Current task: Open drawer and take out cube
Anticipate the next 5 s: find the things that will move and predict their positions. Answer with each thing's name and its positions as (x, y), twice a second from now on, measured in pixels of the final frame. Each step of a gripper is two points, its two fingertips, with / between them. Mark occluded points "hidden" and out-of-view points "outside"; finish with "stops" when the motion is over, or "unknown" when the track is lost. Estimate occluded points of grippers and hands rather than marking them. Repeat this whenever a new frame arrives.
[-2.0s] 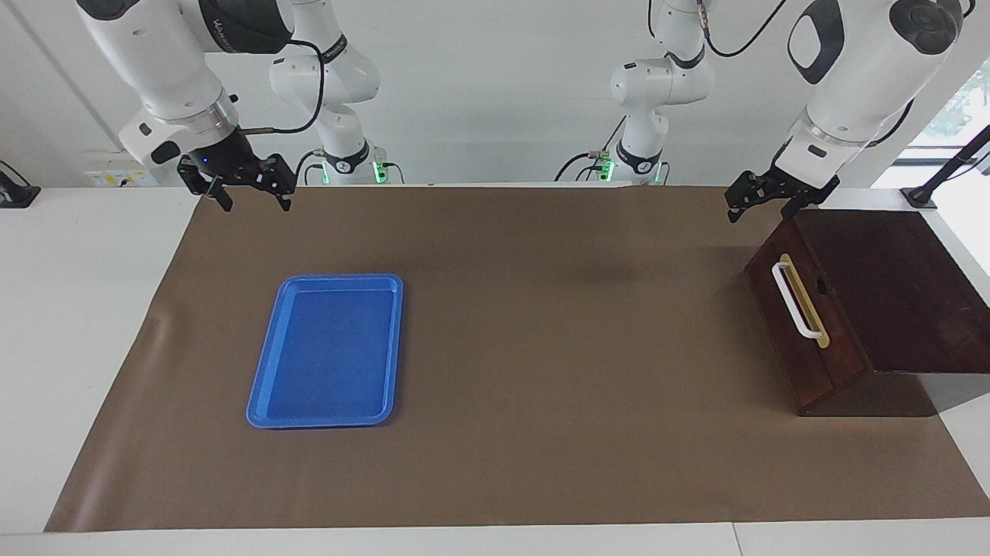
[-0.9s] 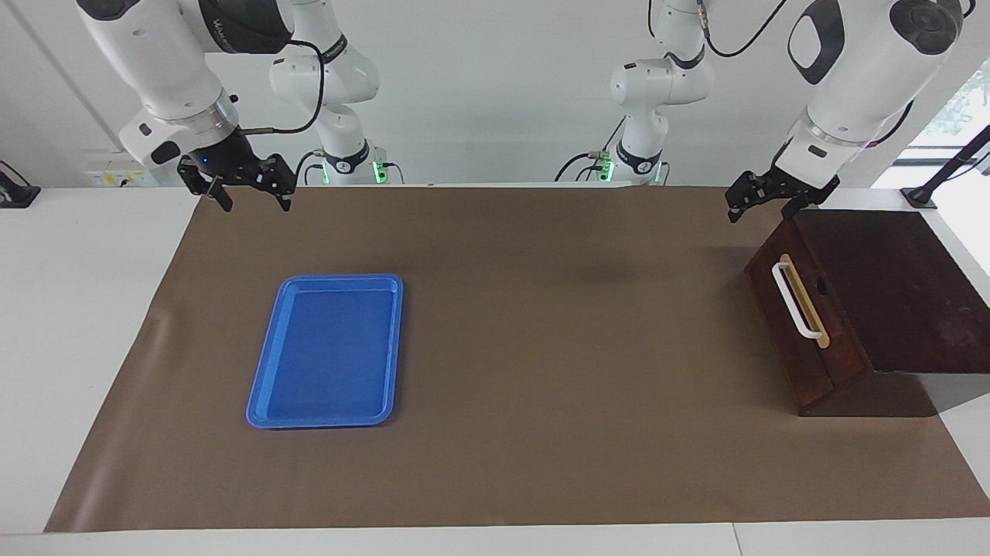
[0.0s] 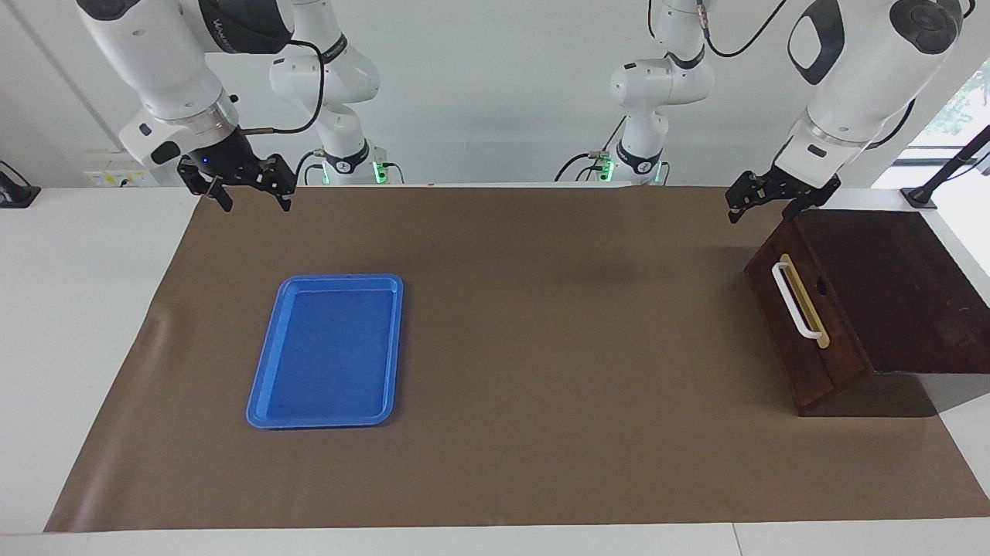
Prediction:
yellow cube: hidden hidden hidden hidden hidden hidden (781, 297) (751, 295) (742, 297) stops
wooden drawer with white handle: (865, 309) (865, 309) (865, 309) (865, 309) (865, 309) (862, 309) (814, 309) (776, 308) stops
robot's left gripper: (736, 219)/(786, 217) (756, 259)/(811, 253) (755, 299)/(810, 295) (758, 311)/(812, 307) (757, 313)/(810, 309) (737, 323)/(787, 315) (690, 327)/(737, 318) (646, 325)/(691, 317) (655, 320)/(702, 308) (710, 299)/(751, 277) (779, 322)/(784, 282)

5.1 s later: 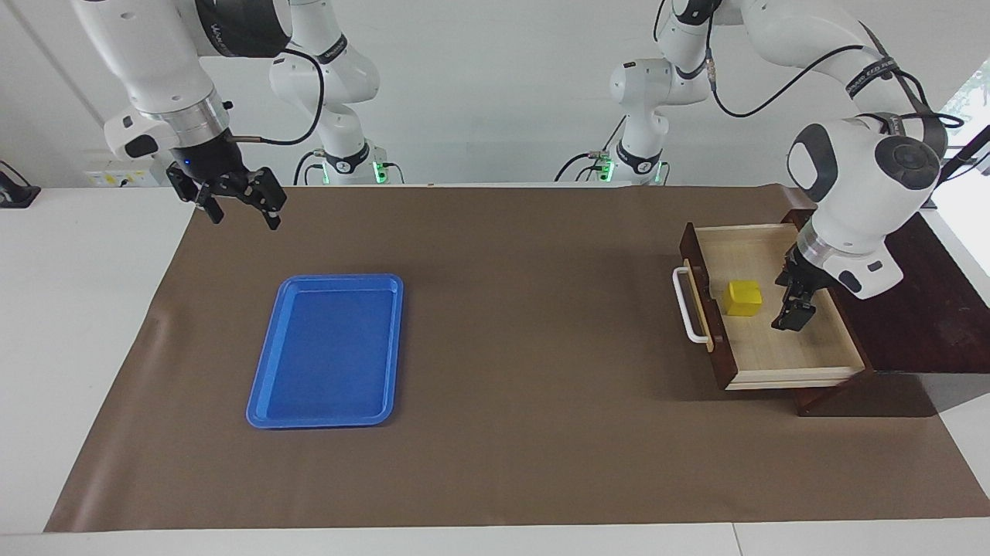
yellow cube: (742, 298) (742, 298) (742, 298) (745, 298) (744, 288) (654, 277) (605, 269) (589, 267) stops
robot's left gripper: (780, 325)/(782, 285) (763, 315)/(758, 275) (758, 315)/(746, 276) (758, 311)/(748, 289) (767, 301)/(756, 277) (674, 292)/(663, 268) (614, 279)/(603, 256) stops
robot's right gripper: (221, 220)/(274, 226) (257, 233)/(283, 261) (274, 234)/(295, 263) (356, 258)/(367, 298) (455, 263)/(461, 306) (489, 265)/(498, 308) (482, 288)/(489, 332) (481, 293)/(489, 337) (484, 291)/(494, 334) (511, 277)/(522, 320) (523, 271)/(537, 312)

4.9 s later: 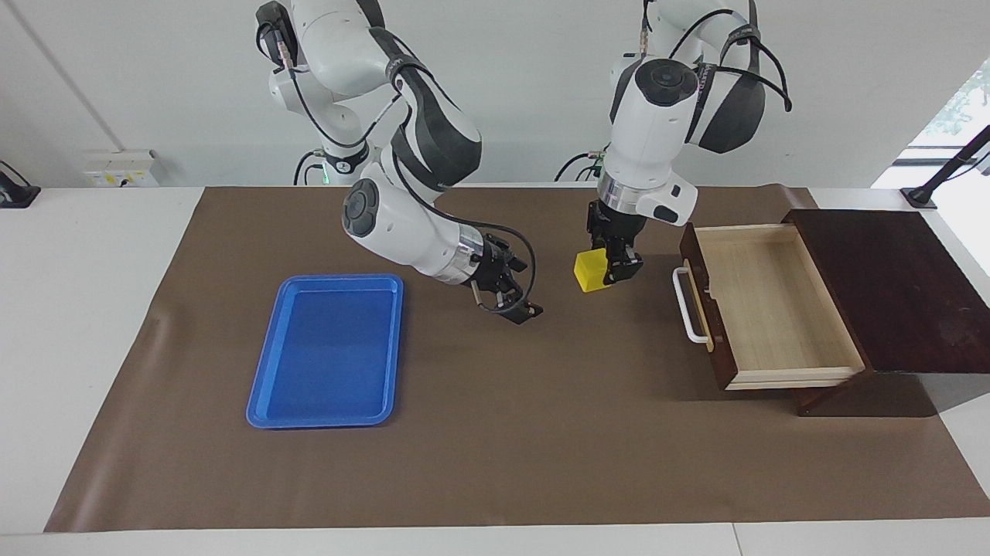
yellow cube: (592, 270) (592, 270) (592, 270) (592, 270) (592, 270) (592, 270) (594, 270) (594, 272) (598, 270) (592, 274) (504, 298)
robot's left gripper: (610, 282)/(597, 260) (610, 282)/(597, 260) (610, 282)/(597, 260) (610, 282)/(597, 260) (610, 282)/(597, 260) (610, 283)/(597, 261) (610, 283)/(597, 261) (609, 285)/(596, 263) (614, 289)/(595, 257) (650, 299)/(627, 260) (681, 306)/(664, 268)
robot's right gripper: (524, 271)/(537, 312) (532, 262)/(546, 303) (555, 246)/(569, 287) (569, 248)/(584, 289) (572, 256)/(587, 298) (574, 259)/(590, 299) (581, 258)/(598, 297) (583, 268)/(594, 291) (583, 267)/(594, 289) (577, 270)/(588, 293) (495, 292)/(503, 317)

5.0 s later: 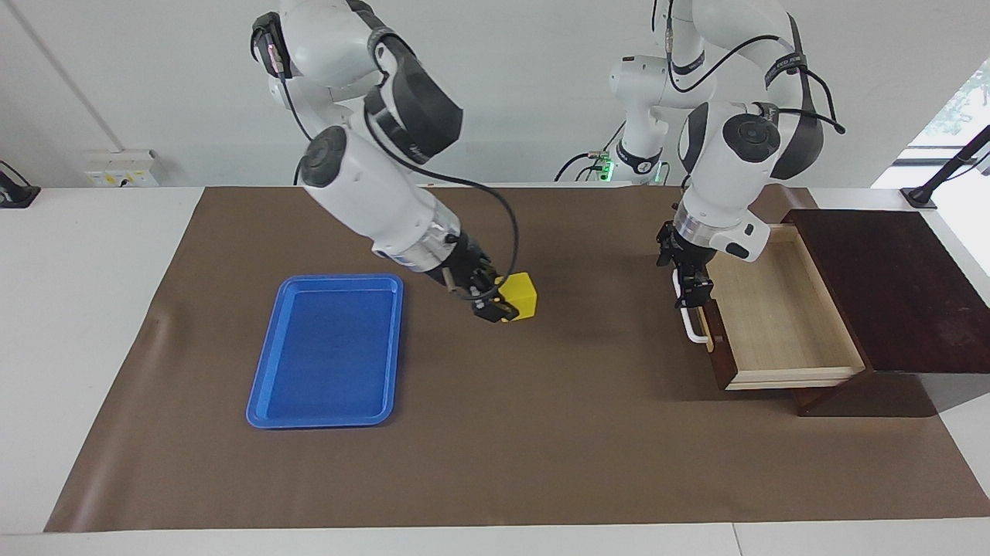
yellow cube: (517, 295) (342, 332) (310, 350) (311, 359) (325, 354) (334, 347) stops
wooden drawer with white handle: (769, 309) (769, 309) (770, 309) (785, 310) (838, 310) (863, 309) stops
robot's left gripper: (681, 305)/(663, 267) (693, 316)/(683, 278) (711, 318)/(700, 279) (744, 319)/(727, 281) (815, 317)/(794, 279) (825, 315)/(807, 277) (790, 284)/(793, 246) (736, 229)/(772, 208) (712, 218)/(756, 209) (716, 215)/(763, 211) (719, 213)/(768, 210)
robot's right gripper: (505, 291)/(514, 315) (336, 324)/(334, 352) (307, 350)/(302, 376) (314, 350)/(307, 375) (326, 344)/(319, 368) (336, 337)/(332, 360) (324, 318)/(324, 355) (275, 255)/(299, 281) (241, 206)/(289, 215) (225, 216)/(279, 216) (223, 215)/(277, 215)

